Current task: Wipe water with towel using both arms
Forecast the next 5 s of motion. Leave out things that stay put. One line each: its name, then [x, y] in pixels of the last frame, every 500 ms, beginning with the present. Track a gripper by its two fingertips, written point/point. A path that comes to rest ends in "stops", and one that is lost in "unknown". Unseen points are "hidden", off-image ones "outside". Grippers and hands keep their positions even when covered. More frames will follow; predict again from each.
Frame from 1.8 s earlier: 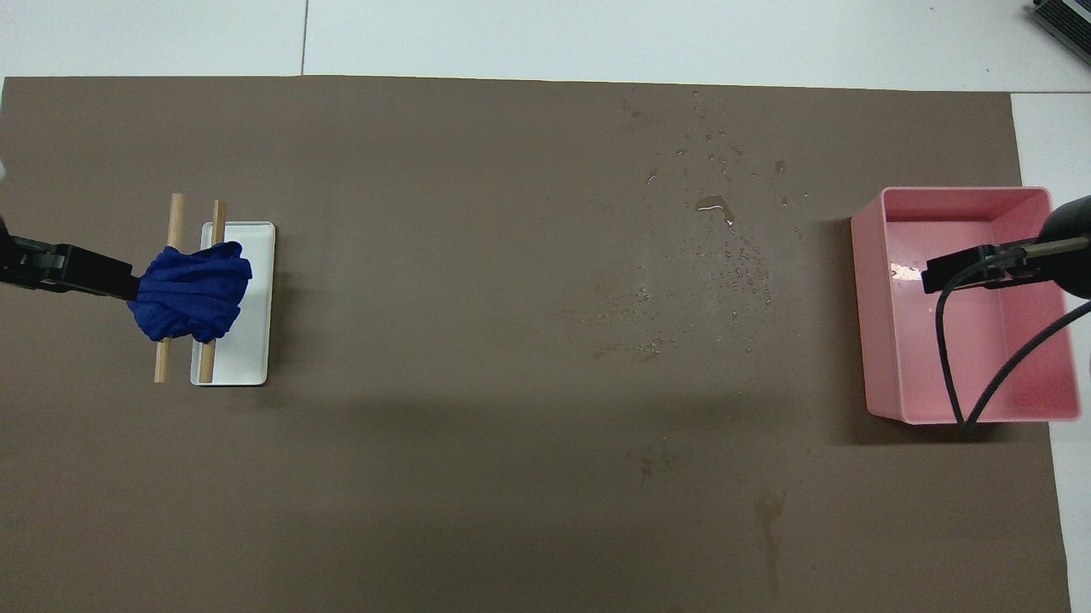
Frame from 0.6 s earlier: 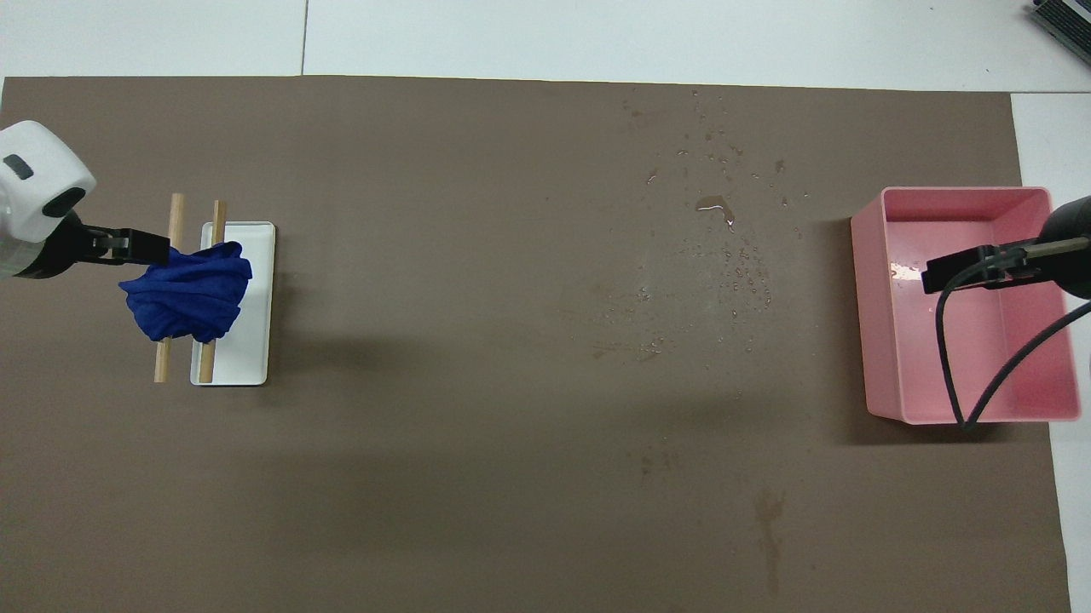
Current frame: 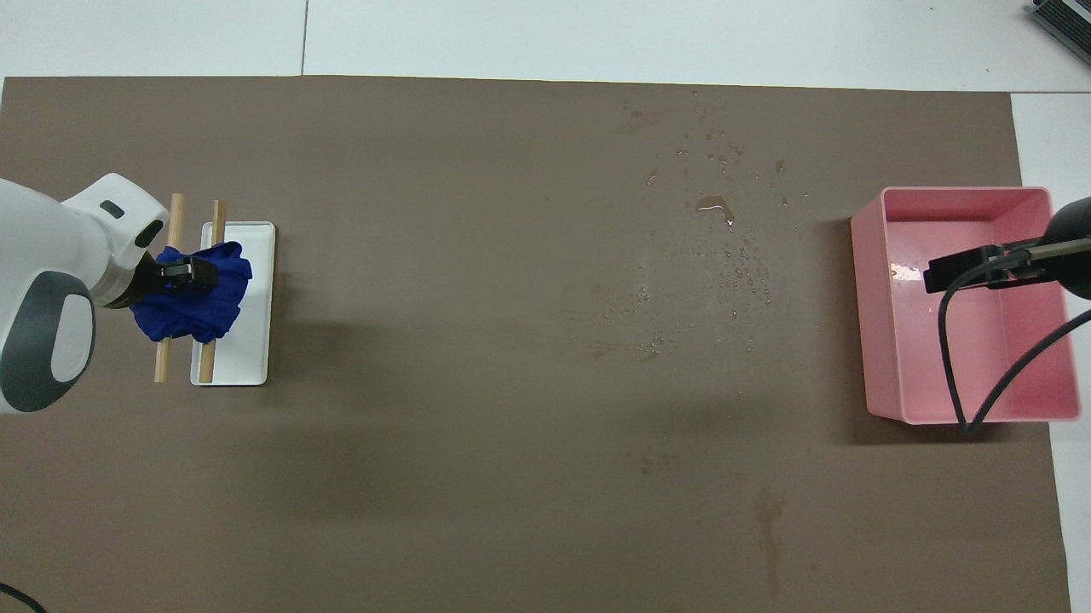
blue towel: [189, 293] [190, 292] [205, 288] [308, 268] [483, 255] [553, 263] [589, 276] [638, 291] [653, 290] stops
robot's left gripper: [204, 283]/[132, 293] [175, 289]/[152, 292] [172, 281]/[157, 284] [275, 242]/[270, 255] [453, 230]/[455, 245] [529, 243]/[533, 258] [549, 253]/[553, 269] [610, 269]/[614, 285] [623, 259]/[627, 276] [637, 260]/[642, 277] [643, 270]/[648, 287]
robot's right gripper: [1025, 272]/[932, 281] [1024, 278]/[928, 289] [1019, 283]/[924, 295] [1006, 286]/[912, 299] [883, 326]/[797, 305] [806, 338]/[738, 285] [726, 310]/[708, 218] [657, 299]/[653, 206] [659, 306]/[654, 216] [648, 298]/[641, 243] [653, 290]/[646, 268]

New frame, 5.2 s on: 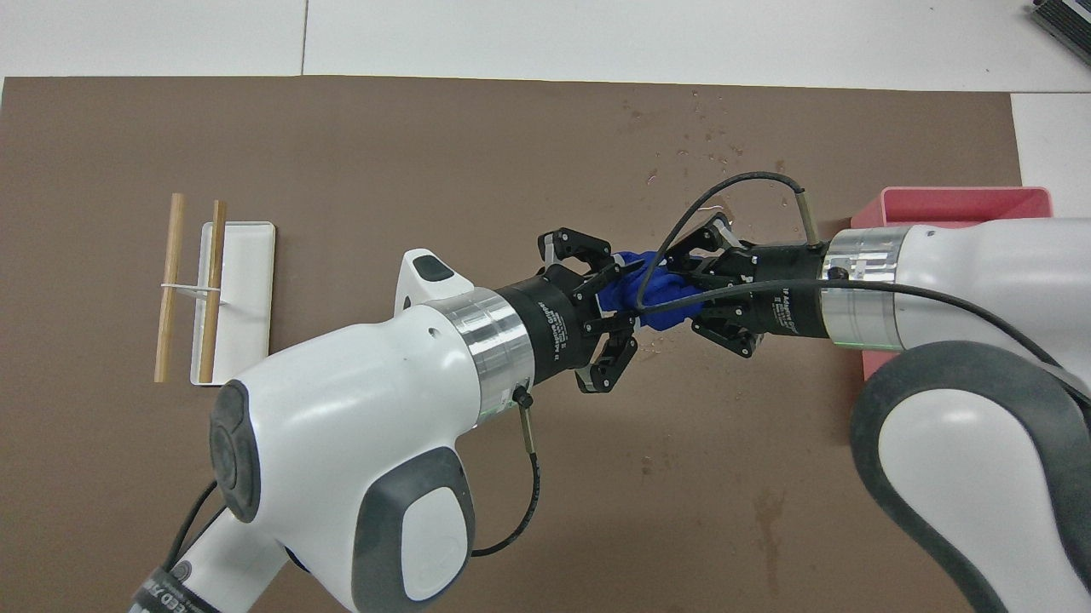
blue towel: [653, 288] [649, 317] [627, 354] [655, 343] [711, 306] [735, 260] [726, 224] [716, 197] [711, 188] stops
robot's left gripper: [639, 262]/[648, 294] [535, 200]/[540, 291] [433, 217]/[383, 279] [269, 250]/[187, 262] [191, 288]/[103, 277] [149, 282]/[56, 273] stops
robot's right gripper: [651, 295]/[644, 277] [655, 348]/[643, 337] [640, 351]/[627, 345] [695, 328]/[682, 327] [736, 293]/[724, 295] [761, 245]/[749, 249] [749, 209]/[737, 214] [730, 183]/[717, 188] [724, 171]/[712, 176] stops

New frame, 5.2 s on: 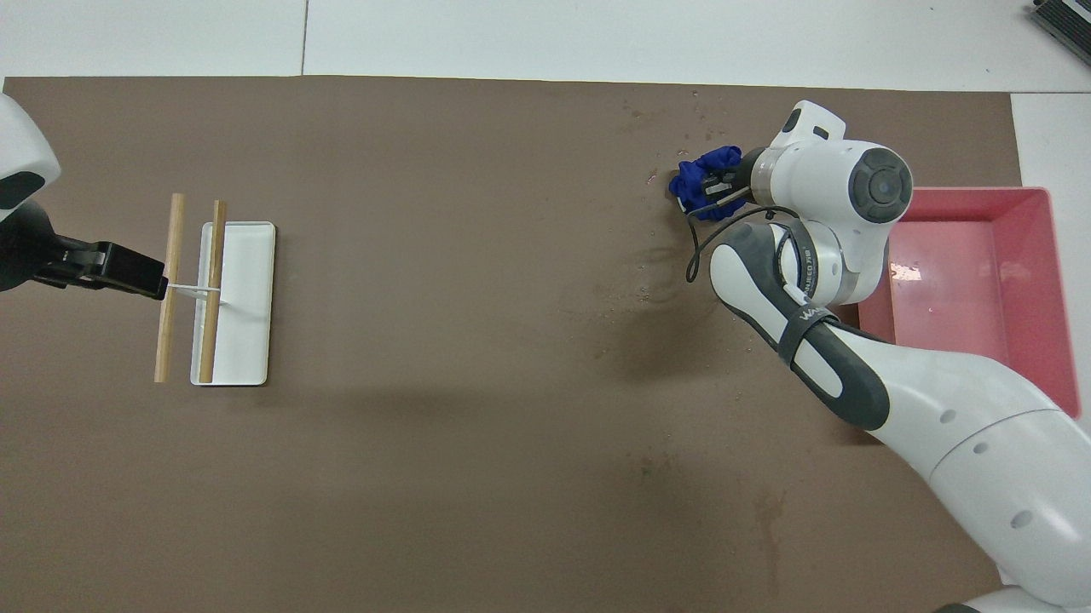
blue towel: [709, 182] [697, 194] [754, 226] [923, 266] [995, 290] [977, 305] [947, 319] [934, 324] stops
robot's right gripper: [724, 168]/[712, 173] [712, 186]/[699, 190] [802, 220]/[785, 226] [1001, 257]/[983, 265] [995, 300]/[981, 308] [1024, 281]/[998, 303] [1067, 247]/[999, 295] [1032, 288]/[940, 313] [1024, 289]/[933, 313] [1004, 277]/[912, 301] [960, 270]/[871, 294]

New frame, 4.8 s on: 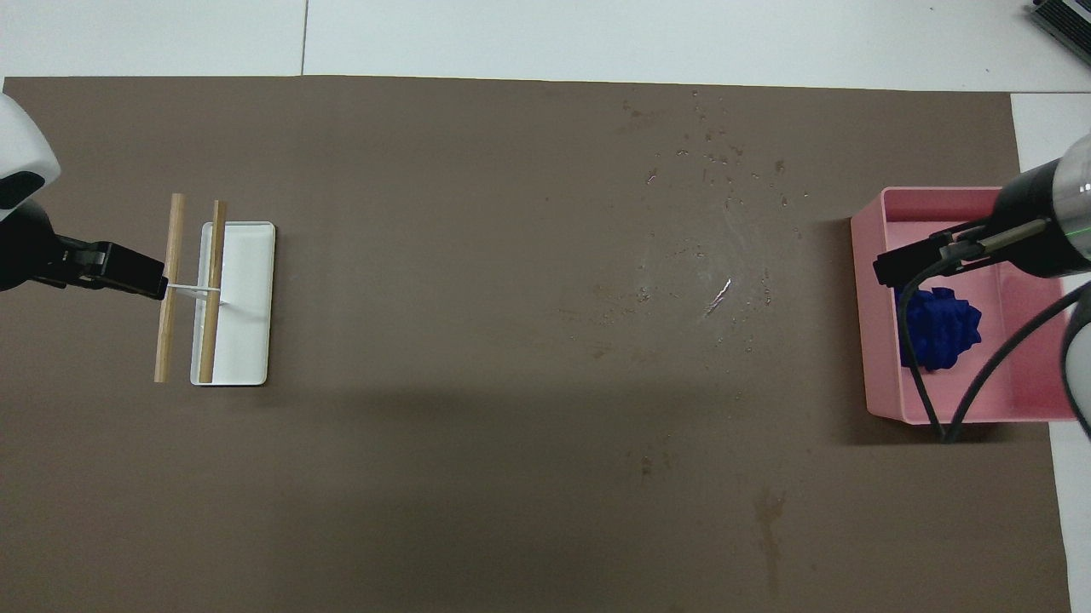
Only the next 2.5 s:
robot's right gripper: [978, 245]/[887, 270] [989, 292]/[898, 313] stops

